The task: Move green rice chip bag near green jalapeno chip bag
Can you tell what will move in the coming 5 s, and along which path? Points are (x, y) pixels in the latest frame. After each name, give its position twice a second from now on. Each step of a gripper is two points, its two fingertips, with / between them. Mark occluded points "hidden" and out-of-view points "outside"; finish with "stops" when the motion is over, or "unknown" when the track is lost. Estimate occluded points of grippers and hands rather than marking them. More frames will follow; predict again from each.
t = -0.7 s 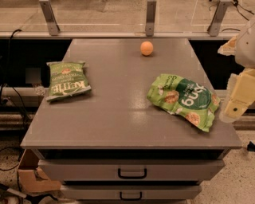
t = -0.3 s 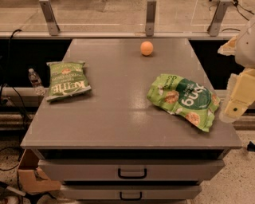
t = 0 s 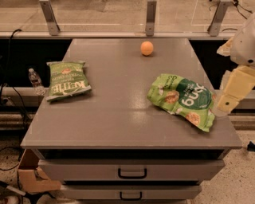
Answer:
green Dang rice chip bag: (184, 100) (184, 100) (184, 100) (184, 101) (179, 94) (174, 85) (173, 80) (160, 79) (138, 76) (121, 74) (111, 72)
robot gripper: (218, 114)/(218, 53) (203, 109)/(208, 61) (191, 107)/(196, 76) (183, 106)/(186, 91) (178, 95)/(180, 86) (174, 84)/(176, 76) (173, 79)/(175, 71) (162, 78)/(163, 71) (141, 76)/(141, 68) (124, 74)/(124, 66) (114, 72)/(114, 65)

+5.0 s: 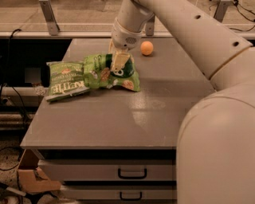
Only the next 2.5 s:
green Dang rice chip bag: (111, 72) (107, 73) stops
robot gripper: (114, 72)/(114, 65) (109, 73)/(109, 66) (107, 74)/(107, 67) (108, 76)/(106, 64) (113, 80)/(105, 54) (116, 82)/(104, 47)

